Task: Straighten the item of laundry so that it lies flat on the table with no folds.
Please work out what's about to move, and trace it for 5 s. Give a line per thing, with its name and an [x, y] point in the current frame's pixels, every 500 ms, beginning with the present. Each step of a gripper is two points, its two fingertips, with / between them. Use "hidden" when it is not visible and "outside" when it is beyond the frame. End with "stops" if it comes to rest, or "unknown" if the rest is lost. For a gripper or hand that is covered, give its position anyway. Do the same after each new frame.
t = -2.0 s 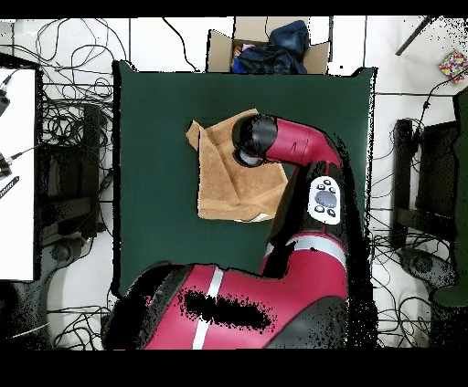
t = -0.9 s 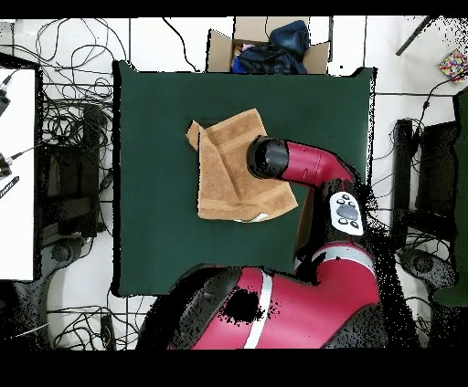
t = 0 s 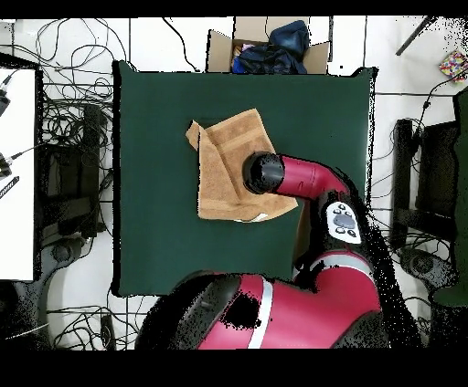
tan towel: [240, 169] [241, 170] [241, 171] [240, 170] [240, 170] [240, 170] [241, 170] [242, 171] [245, 173] [250, 172] [251, 172]
gripper: [262, 163]/[273, 169] [263, 172]/[275, 177] [263, 173]/[275, 178] [263, 172]/[275, 176] [262, 172]/[273, 174] [263, 172]/[274, 175] [265, 170]/[276, 174] [270, 169]/[280, 172] [280, 166]/[290, 170] [284, 165]/[295, 169] [285, 165]/[295, 169]

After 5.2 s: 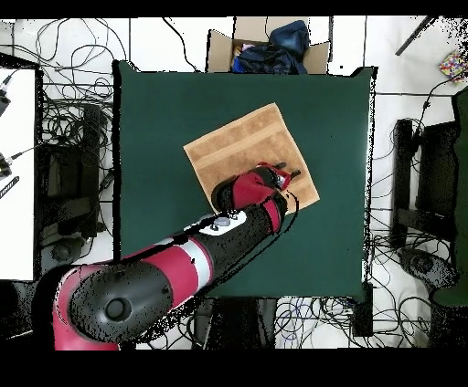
tan towel: [252, 172] [262, 174] [274, 178] [280, 180] [280, 180] [281, 180] [286, 180] [287, 180] [286, 180] stops
gripper: [287, 165]/[297, 169] [298, 170]/[308, 175] [311, 184]/[321, 191] [314, 190]/[324, 197] [315, 190]/[324, 197] [317, 188]/[327, 194] [323, 181]/[335, 185] [324, 181]/[335, 185] [322, 183]/[333, 188] [302, 200]/[313, 206] [278, 204]/[289, 210]

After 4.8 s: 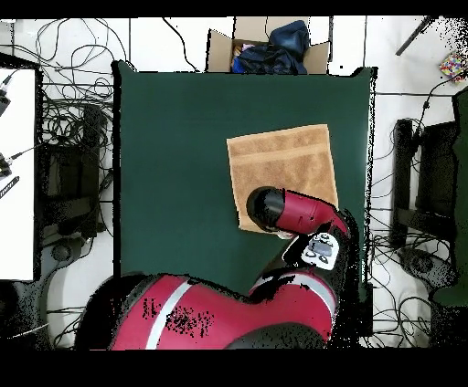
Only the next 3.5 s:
tan towel: [284, 181] [284, 181] [284, 178] [284, 173] [284, 158] stops
gripper: [286, 206]/[297, 213] [267, 194]/[278, 200] [258, 168]/[268, 174] [260, 161]/[271, 166] [264, 133]/[275, 137] [258, 159]/[269, 165] [246, 184]/[258, 190] [257, 135]/[270, 141]

